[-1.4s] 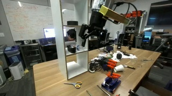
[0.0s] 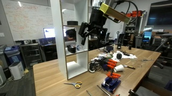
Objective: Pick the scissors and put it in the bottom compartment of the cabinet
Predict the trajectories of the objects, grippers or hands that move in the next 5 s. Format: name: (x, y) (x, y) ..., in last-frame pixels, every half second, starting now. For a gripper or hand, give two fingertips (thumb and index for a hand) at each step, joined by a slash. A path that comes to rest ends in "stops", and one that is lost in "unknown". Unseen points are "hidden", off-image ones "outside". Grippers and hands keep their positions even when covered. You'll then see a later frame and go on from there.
human hand: outside outside outside outside outside (51, 42)/(49, 42) (51, 42)/(48, 41) (51, 42)/(48, 42) (52, 42)/(50, 42) (54, 41)/(53, 41) outside
gripper: (96, 46)/(83, 45) (98, 45)/(88, 48) (94, 43)/(88, 49) (84, 48)/(82, 54) (75, 56)/(73, 62) (74, 62)/(72, 68) (75, 68)/(73, 74) (73, 75)/(70, 81) (73, 80)/(71, 86) (73, 82)/(71, 87) (72, 83)/(71, 85)

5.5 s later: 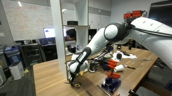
yellow and grey scissors: (74, 84) (76, 80) (80, 77) (83, 76) (79, 73) (78, 73) (76, 74) stops
gripper: (72, 83)/(71, 84) (73, 78)/(72, 79) (79, 77)/(78, 78) (81, 74)/(80, 75) (78, 70)/(76, 71) (78, 70)/(77, 71) (77, 68)/(75, 69) (77, 70)/(75, 70) (77, 69)/(75, 70) (78, 68)/(73, 69) (80, 69)/(73, 70)

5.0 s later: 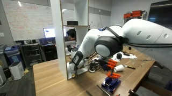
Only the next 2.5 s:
gripper: (80, 69)/(73, 70) (83, 68)/(77, 71) (87, 66)/(79, 69) (94, 70)/(86, 74) (104, 72)/(95, 76) (104, 73)/(95, 77)

